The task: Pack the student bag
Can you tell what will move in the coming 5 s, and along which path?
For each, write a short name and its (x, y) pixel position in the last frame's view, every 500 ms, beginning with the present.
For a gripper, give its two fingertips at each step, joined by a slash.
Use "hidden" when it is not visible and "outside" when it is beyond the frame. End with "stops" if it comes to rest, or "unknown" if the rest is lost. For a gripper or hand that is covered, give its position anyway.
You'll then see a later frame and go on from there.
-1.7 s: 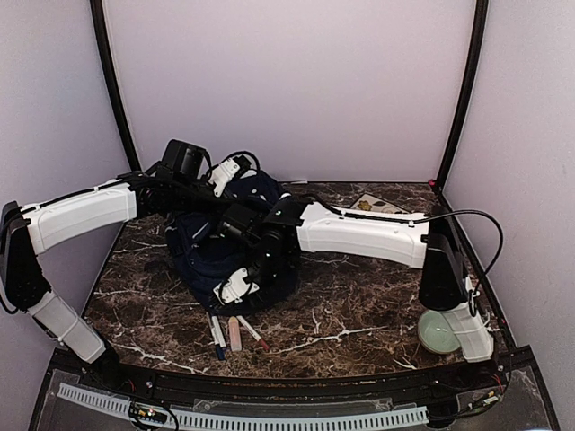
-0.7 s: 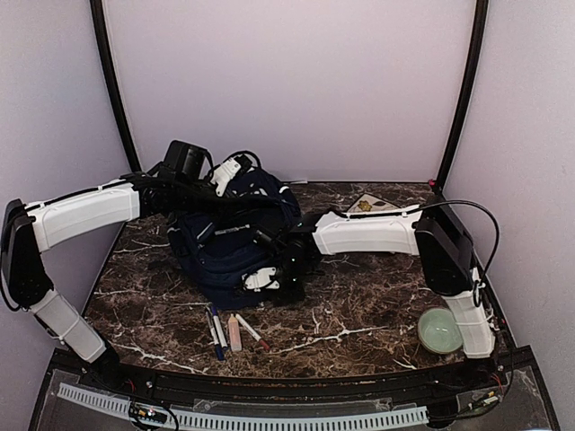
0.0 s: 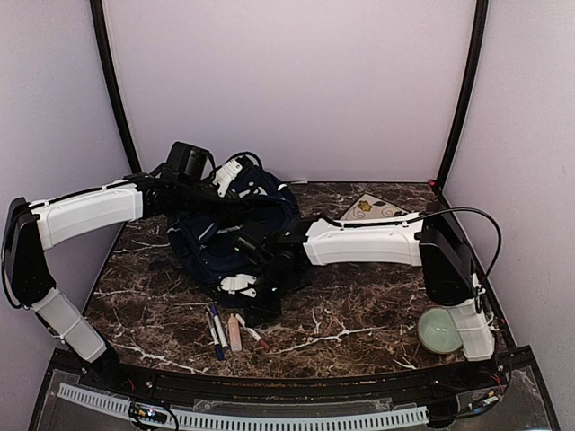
red-capped white marker: (252, 332) (257, 328) (261, 323) (268, 321) (280, 324) (292, 327) (282, 309) hidden hidden hidden hidden
right gripper: (249, 325)/(275, 317) (256, 324)/(278, 318) (263, 324)/(280, 320) (272, 324)/(286, 321) (284, 328)/(298, 323) (297, 331)/(309, 326) (289, 315)/(302, 310) (278, 287)/(289, 282) (267, 254)/(275, 250) (257, 231)/(265, 227) (259, 233)/(268, 228)

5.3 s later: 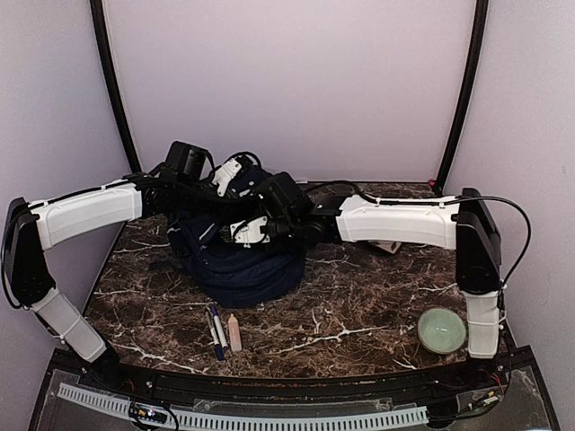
pink highlighter: (234, 332) (234, 332) (234, 332) (236, 334) (258, 335) (267, 332) (266, 332) (267, 331) hidden hidden (244, 225)
right gripper: (266, 242)/(279, 237) (251, 287)/(270, 283) (232, 328)/(255, 325) (230, 336)/(250, 333) (253, 341)/(273, 337) (273, 334)/(294, 330) (276, 334)/(297, 328) (273, 326)/(290, 319) (272, 300)/(288, 294) (271, 274)/(286, 269) (262, 245)/(272, 240)

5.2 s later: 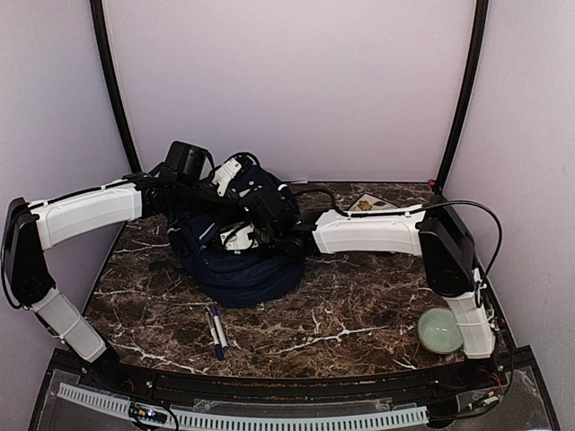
purple-capped white marker: (219, 327) (219, 327) (219, 327) (219, 327) (219, 327) (219, 327) (225, 324) (239, 321) (267, 328) (293, 333) (300, 332)
right gripper: (257, 232)/(265, 227) (259, 239)/(271, 234) (253, 271)/(271, 268) (238, 317)/(261, 314) (227, 328)/(250, 326) (219, 330)/(240, 328) (223, 330)/(241, 328) (238, 328)/(255, 326) (275, 332)/(291, 328) (303, 333)/(320, 327) (303, 335)/(320, 329)

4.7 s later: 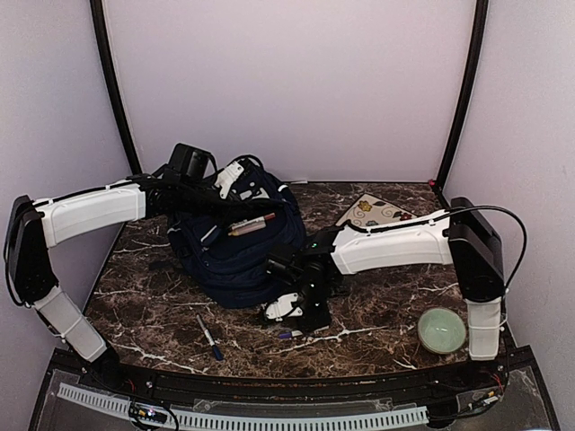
purple-capped white marker: (300, 332) (300, 332) hidden hidden hidden hidden hidden hidden hidden (253, 224) (253, 224)
right gripper: (306, 332)/(324, 326) (301, 337)/(317, 331) (295, 305)/(310, 301) (287, 273)/(302, 269) (273, 256)/(287, 253) (266, 246)/(278, 242) (267, 246)/(278, 242) (262, 237)/(271, 232) (257, 226)/(266, 221) (260, 253)/(275, 247) (252, 312)/(273, 307)

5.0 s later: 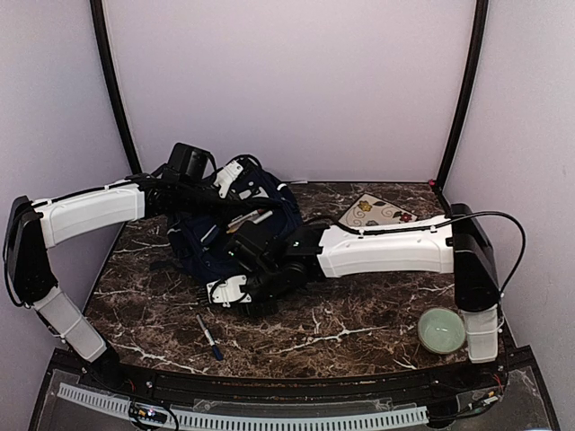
blue-capped white marker: (209, 337) (209, 337) (209, 337) (209, 337) (209, 337) (209, 337) (212, 337) (228, 335) (280, 328) (295, 326) (295, 326)
left gripper: (245, 203)/(245, 207) (245, 203)/(245, 207) (245, 203)/(245, 207) (250, 226)/(243, 235) (242, 259)/(230, 269) (203, 313)/(194, 320) (208, 331)/(198, 336) (231, 327)/(223, 330) (283, 326)/(275, 328) (286, 283)/(273, 290) (272, 258)/(254, 267)
right gripper: (251, 318)/(273, 312) (228, 340)/(253, 335) (250, 342)/(276, 336) (287, 294)/(315, 291) (316, 256)/(345, 255) (317, 257)/(347, 256) (318, 259)/(348, 258) (318, 258)/(349, 257) (322, 256)/(351, 256) (320, 254)/(347, 254) (316, 245)/(343, 246)

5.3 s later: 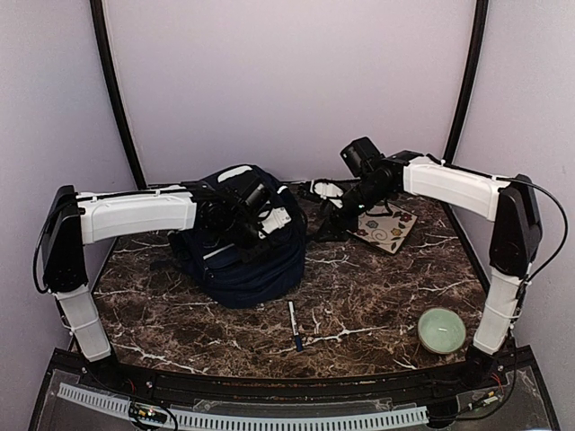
left gripper: (265, 253)/(245, 261) (253, 258)/(236, 264) (242, 238)/(236, 242) (237, 228)/(233, 232) (236, 226)/(232, 229) (235, 223)/(231, 227) (234, 221)/(230, 225) (234, 221)/(230, 224) (231, 217)/(228, 221) stops
right gripper: (314, 240)/(341, 240) (324, 274)/(350, 267) (314, 306)/(341, 293) (301, 324)/(325, 309) (298, 329)/(320, 315) (296, 332)/(316, 321) (296, 332)/(314, 325) (296, 331)/(312, 326) (284, 300)/(299, 294) (268, 260)/(282, 255) (263, 244)/(274, 239)

